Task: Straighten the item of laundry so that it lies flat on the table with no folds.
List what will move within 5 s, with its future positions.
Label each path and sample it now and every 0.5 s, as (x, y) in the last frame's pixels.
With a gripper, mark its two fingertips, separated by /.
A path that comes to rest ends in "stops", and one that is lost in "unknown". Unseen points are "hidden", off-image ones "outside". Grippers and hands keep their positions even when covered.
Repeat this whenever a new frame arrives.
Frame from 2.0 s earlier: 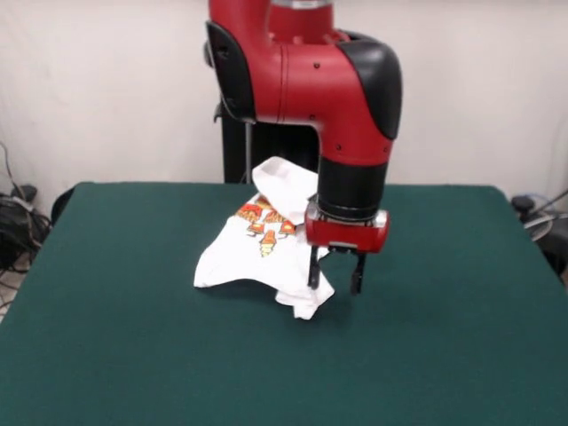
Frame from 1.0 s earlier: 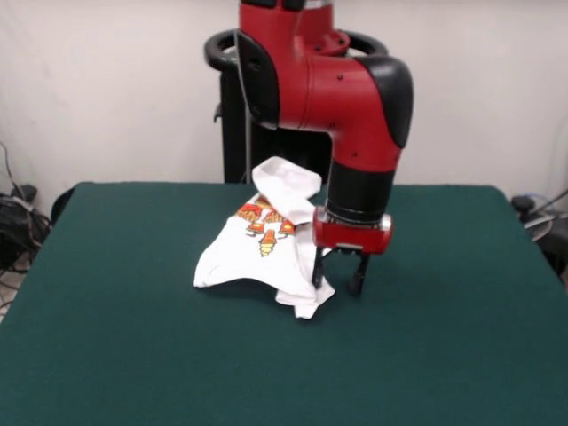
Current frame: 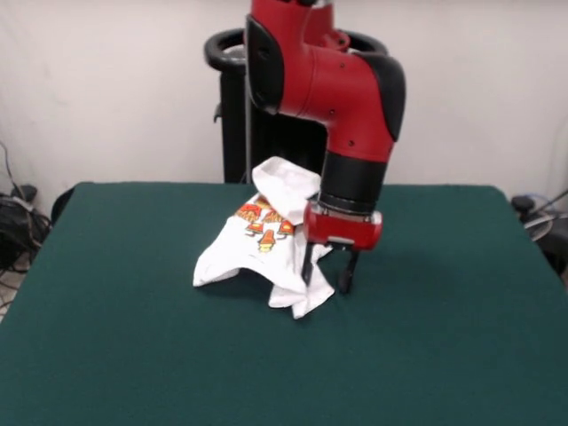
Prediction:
white printed T-shirt: (272, 240) (271, 239) (271, 239) (272, 239) (282, 239) (299, 244) (314, 248) (337, 256) (380, 266) (417, 273) (418, 275)
gripper: (340, 289)/(313, 285) (333, 288)/(307, 282) (332, 288)/(310, 284) (326, 286)/(326, 286) (338, 239)/(338, 239) (380, 214)/(380, 214) (418, 258)/(418, 258) (432, 280)/(432, 280) (492, 279)/(492, 279) (532, 268)/(531, 268) (534, 260)/(500, 253)

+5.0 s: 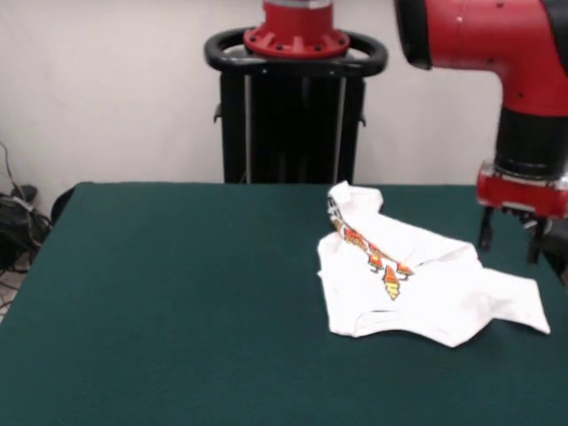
white printed T-shirt: (418, 275) (418, 275) (418, 275) (418, 275) (418, 275) (418, 275) (418, 275) (418, 275) (419, 275) (423, 274) (431, 271)
gripper: (531, 260)/(496, 252) (405, 230)/(374, 221) (351, 245)/(322, 236) (344, 272)/(317, 265) (336, 274)/(310, 268) (339, 274)/(313, 271) (343, 273)/(318, 271) (348, 272)/(324, 272) (355, 271)/(331, 273) (367, 273)/(344, 275) (405, 279)/(404, 279)

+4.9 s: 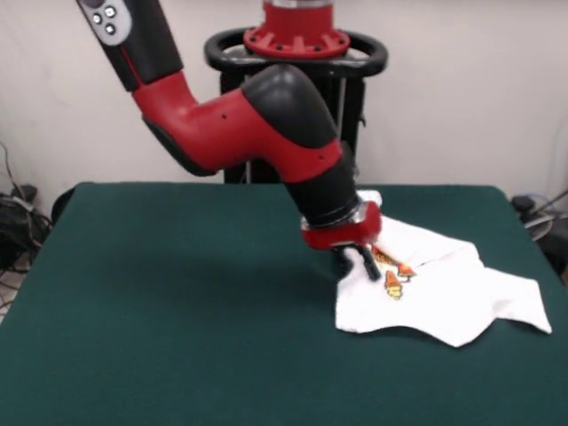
white printed T-shirt: (427, 273) (440, 267) (426, 278) (364, 285) (314, 285) (282, 287) (275, 288) (275, 288) (275, 287) (281, 281) (284, 279)
gripper: (379, 275)/(362, 277) (414, 278)/(414, 278) (367, 284)/(367, 284) (302, 284)/(302, 284) (247, 260)/(247, 260) (211, 284)/(196, 282) (216, 272)/(188, 267) (234, 236)/(207, 231) (256, 239)/(231, 235) (298, 233)/(274, 231) (310, 239)/(285, 238)

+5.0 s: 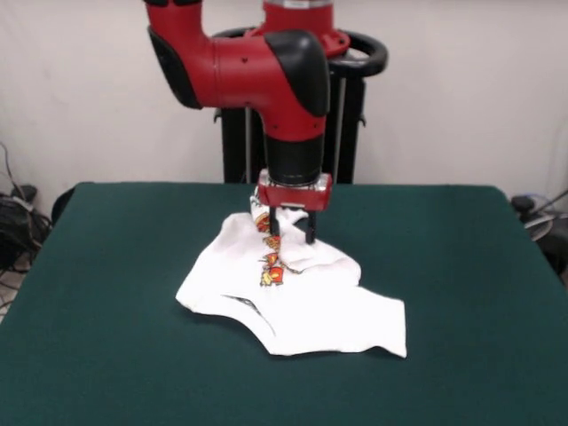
gripper: (310, 239)/(285, 238) (310, 238)/(285, 236) (305, 236)/(280, 234) (301, 246)/(275, 243) (309, 250)/(283, 247) (310, 236)/(283, 231) (308, 248)/(281, 242) (320, 264)/(294, 260) (330, 258)/(304, 254) (335, 259)/(318, 257) (329, 258)/(329, 258)

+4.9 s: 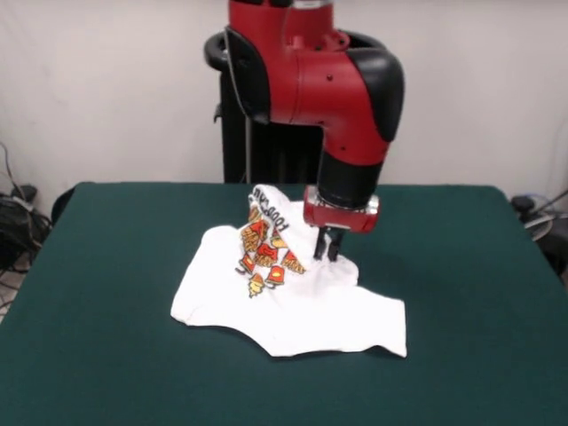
white printed T-shirt: (280, 282) (279, 282) (291, 262) (307, 245) (313, 241) (332, 229) (340, 224) stops
gripper: (329, 258)/(329, 258) (322, 255)/(322, 255) (328, 202)/(328, 202) (344, 185)/(344, 185) (355, 217)/(355, 217) (365, 196)/(365, 196) (396, 182)/(379, 180) (385, 184)/(362, 180) (360, 189)/(337, 184) (338, 212)/(314, 206) (313, 231)/(289, 225)

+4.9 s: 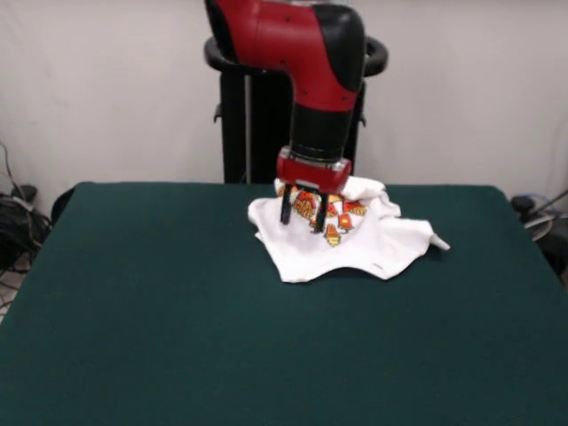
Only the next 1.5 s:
white printed T-shirt: (339, 225) (338, 225) (336, 225) (309, 223)
gripper: (318, 228)/(294, 222) (301, 242)/(277, 237) (290, 241)/(276, 239) (250, 232)/(250, 232)

